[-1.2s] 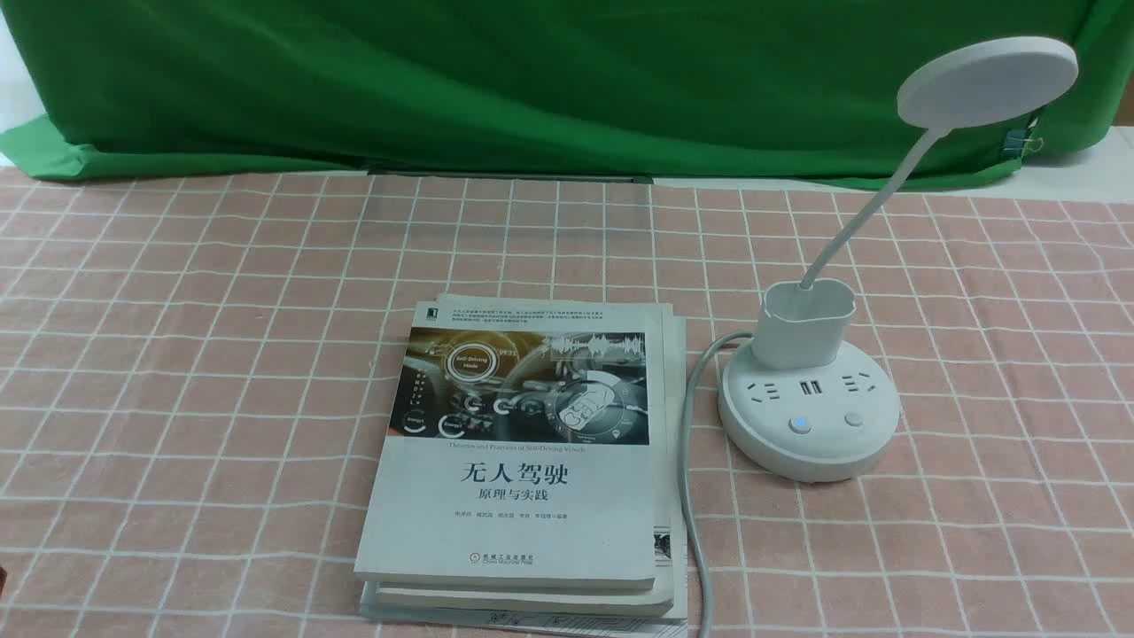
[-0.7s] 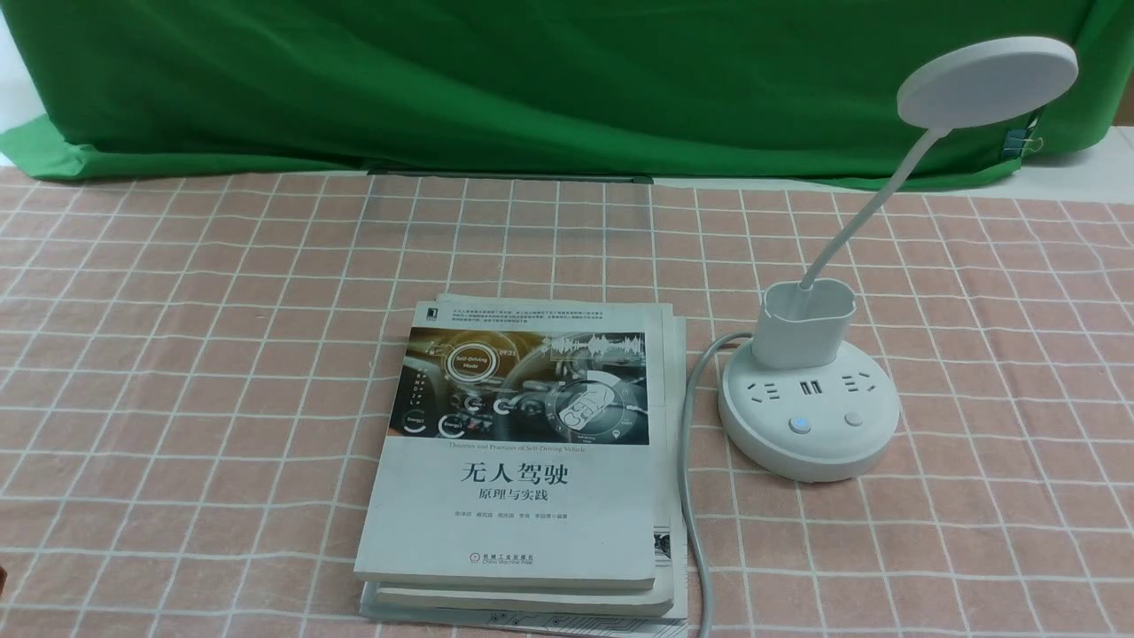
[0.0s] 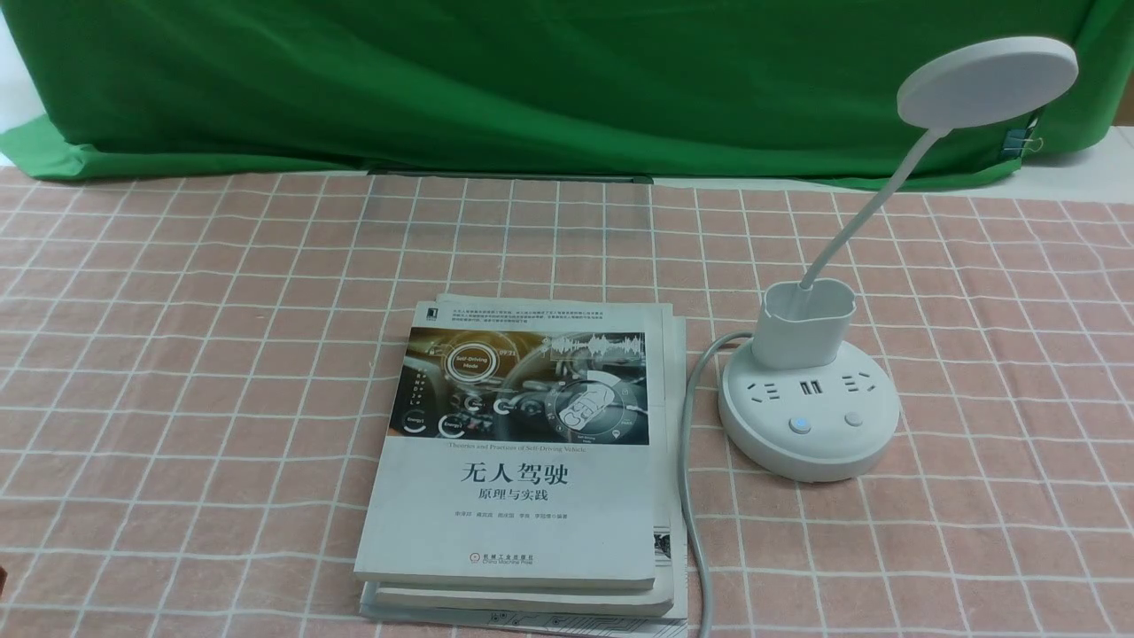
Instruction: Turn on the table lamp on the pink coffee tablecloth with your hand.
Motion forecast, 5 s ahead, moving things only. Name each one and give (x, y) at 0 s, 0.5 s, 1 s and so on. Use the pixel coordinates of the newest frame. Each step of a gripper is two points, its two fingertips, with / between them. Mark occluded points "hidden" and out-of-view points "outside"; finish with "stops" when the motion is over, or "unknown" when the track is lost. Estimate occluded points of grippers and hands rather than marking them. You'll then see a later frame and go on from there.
robot's right gripper: outside outside outside outside outside (1121, 502)/(1131, 501) (927, 452)/(931, 450) (844, 411)/(848, 410) (853, 405)/(856, 404) (846, 415)/(850, 414) (909, 393)/(913, 392)

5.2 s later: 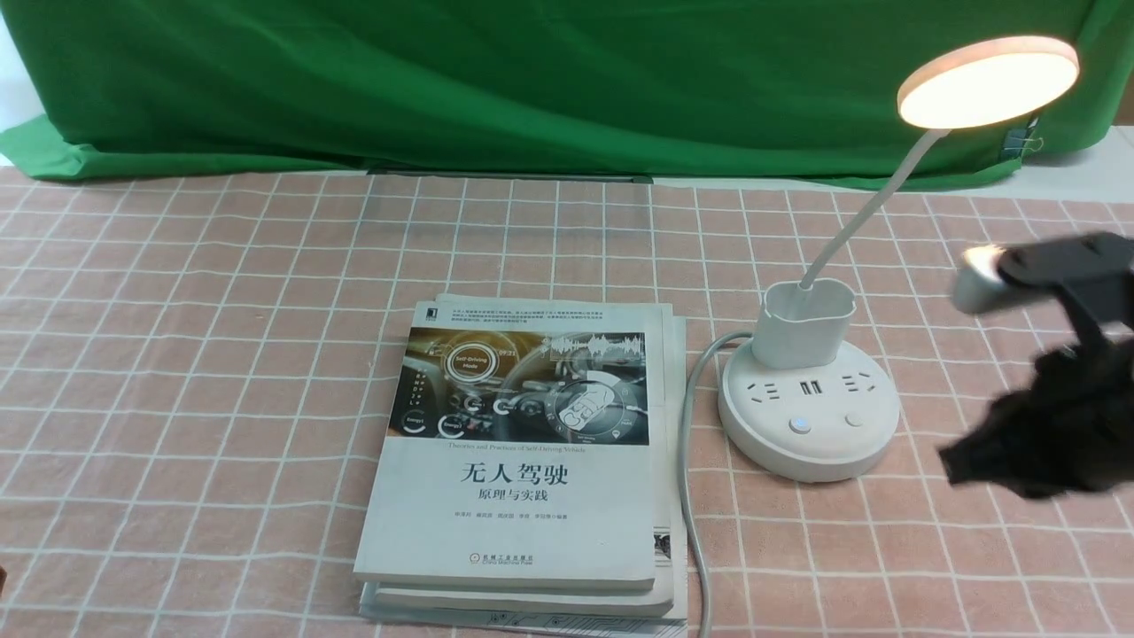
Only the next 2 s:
robot's right gripper: (961, 453)/(966, 452) (1077, 474)/(1087, 473) outside outside outside

